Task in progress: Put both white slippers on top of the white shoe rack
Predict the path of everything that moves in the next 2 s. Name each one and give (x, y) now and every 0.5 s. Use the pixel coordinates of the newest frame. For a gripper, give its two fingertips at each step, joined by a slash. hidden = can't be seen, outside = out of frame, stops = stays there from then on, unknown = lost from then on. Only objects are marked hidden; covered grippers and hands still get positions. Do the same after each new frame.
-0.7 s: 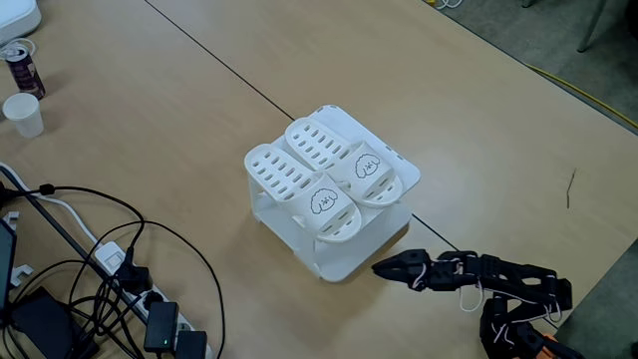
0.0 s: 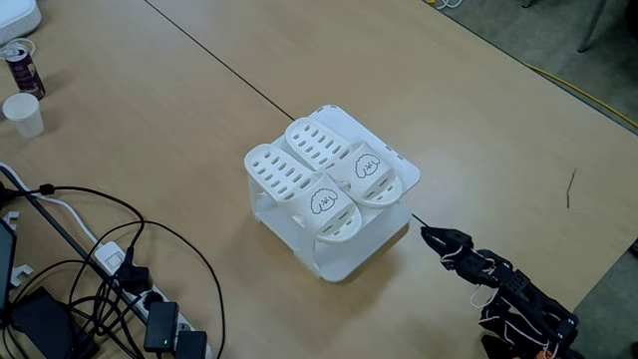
gripper: (422, 228)/(422, 229) (445, 211)/(445, 212) (528, 237)/(527, 237) (570, 276)/(569, 275) (571, 277)/(570, 276)

